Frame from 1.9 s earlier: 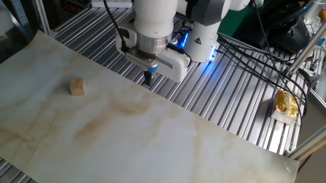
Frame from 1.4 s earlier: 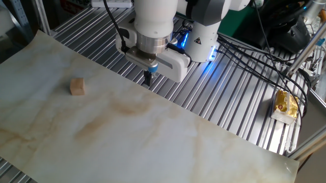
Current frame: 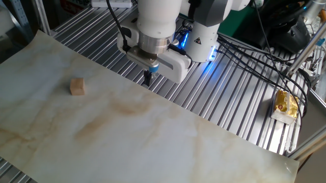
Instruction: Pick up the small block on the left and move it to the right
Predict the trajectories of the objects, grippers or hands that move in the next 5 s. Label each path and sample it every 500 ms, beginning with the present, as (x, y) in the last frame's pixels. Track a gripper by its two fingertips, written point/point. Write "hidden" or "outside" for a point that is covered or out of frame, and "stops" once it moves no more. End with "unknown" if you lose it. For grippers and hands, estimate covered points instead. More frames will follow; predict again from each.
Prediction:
gripper: (147, 84)/(147, 84) (148, 84)/(148, 84) (148, 84)/(148, 84) (145, 85)/(145, 85) (143, 85)/(143, 85) (135, 83)/(135, 83) (131, 81)/(131, 81) (126, 77)/(126, 77) (121, 74)/(121, 74) (118, 74)/(118, 74) (114, 75)/(114, 75)

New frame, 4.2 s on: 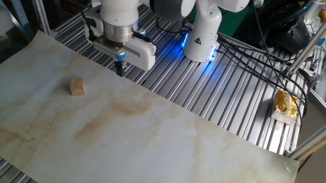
gripper: (120, 74)/(120, 74) (116, 75)/(116, 75) (114, 75)/(114, 75) (114, 75)/(114, 75) (114, 75)/(114, 75) (114, 74)/(114, 74) (115, 74)/(115, 74) (114, 74)/(114, 74) (114, 74)/(114, 74) (108, 77)/(108, 77) (105, 74)/(105, 74)

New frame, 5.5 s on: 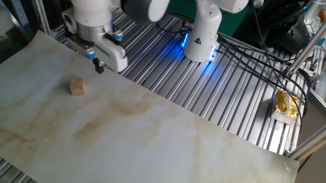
gripper: (100, 72)/(100, 72) (90, 69)/(90, 69) (82, 66)/(82, 66) (77, 63)/(77, 63) (71, 63)/(71, 63) (65, 64)/(65, 64) stops

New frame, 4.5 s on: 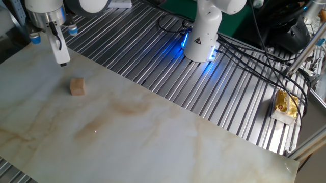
gripper: (63, 65)/(63, 65) (64, 65)/(64, 65) (70, 61)/(70, 61) (70, 61)/(70, 61) (64, 61)/(64, 61) (67, 62)/(67, 62) (66, 65)/(66, 65) (67, 69)/(67, 69) (69, 74)/(69, 74) (72, 76)/(72, 76) (73, 76)/(73, 76)

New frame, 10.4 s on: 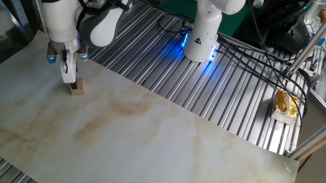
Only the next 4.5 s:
gripper: (75, 81)/(75, 81) (76, 73)/(75, 88) (75, 79)/(74, 95) (74, 80)/(73, 96) (75, 77)/(74, 93) (76, 77)/(75, 93) (76, 78)/(75, 94) (76, 80)/(76, 96) stops

